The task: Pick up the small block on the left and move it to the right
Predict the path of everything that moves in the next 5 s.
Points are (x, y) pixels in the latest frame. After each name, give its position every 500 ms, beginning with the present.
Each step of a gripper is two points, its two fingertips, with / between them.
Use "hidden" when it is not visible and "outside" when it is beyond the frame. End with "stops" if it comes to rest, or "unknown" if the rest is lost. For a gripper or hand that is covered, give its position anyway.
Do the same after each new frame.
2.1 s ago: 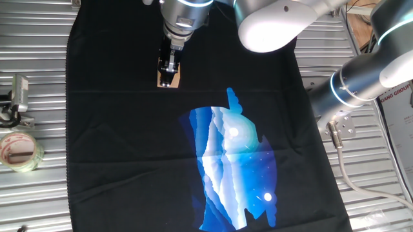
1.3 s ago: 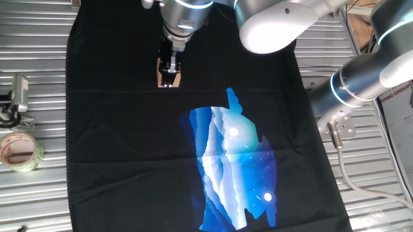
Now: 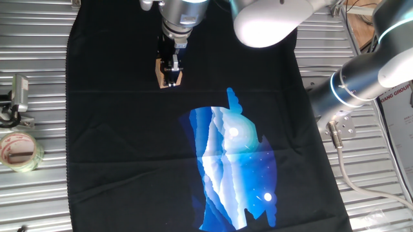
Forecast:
small wooden block: (168, 73) (169, 73) (169, 73) (173, 76) (178, 86) (183, 93) (184, 98) (184, 103) (184, 108) (183, 112) (183, 112)
gripper: (164, 84)/(159, 68) (163, 84)/(161, 68) (163, 84)/(161, 68) (167, 87)/(165, 71) (171, 98)/(170, 80) (175, 105)/(175, 87) (177, 110)/(178, 91) (176, 117)/(178, 98) (175, 122)/(177, 104) stops

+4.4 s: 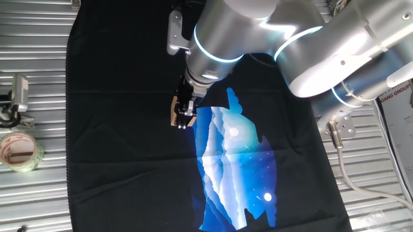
small wooden block: (183, 111) (183, 112) (183, 112) (182, 112) (182, 112) (181, 112) (181, 113) (183, 113) (185, 114) (187, 121) (189, 130)
gripper: (176, 124)/(176, 105) (175, 124)/(175, 105) (176, 124)/(176, 105) (175, 124)/(175, 105) (177, 124)/(174, 105) (179, 124)/(173, 105) (178, 124)/(173, 106) (178, 125)/(173, 106) (182, 126)/(177, 107) (185, 134)/(181, 115) (187, 142)/(184, 122)

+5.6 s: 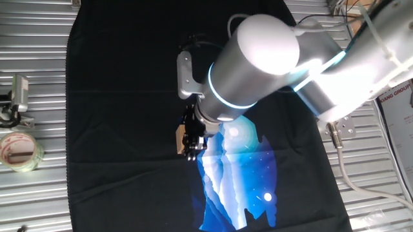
small wooden block: (188, 140) (187, 144) (186, 146) (184, 148) (182, 151) (179, 157) (179, 159) stops
gripper: (183, 152)/(182, 132) (182, 157)/(180, 136) (181, 158)/(180, 137) (179, 161)/(178, 139) (177, 163)/(177, 141) (174, 168)/(174, 146) (173, 172)/(173, 150) stops

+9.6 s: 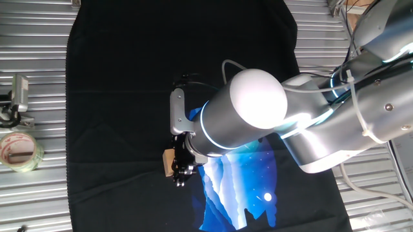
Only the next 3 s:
gripper: (171, 177)/(170, 149) (171, 177)/(170, 149) (173, 175)/(172, 146) (175, 174)/(174, 144) (179, 164)/(178, 141) stops

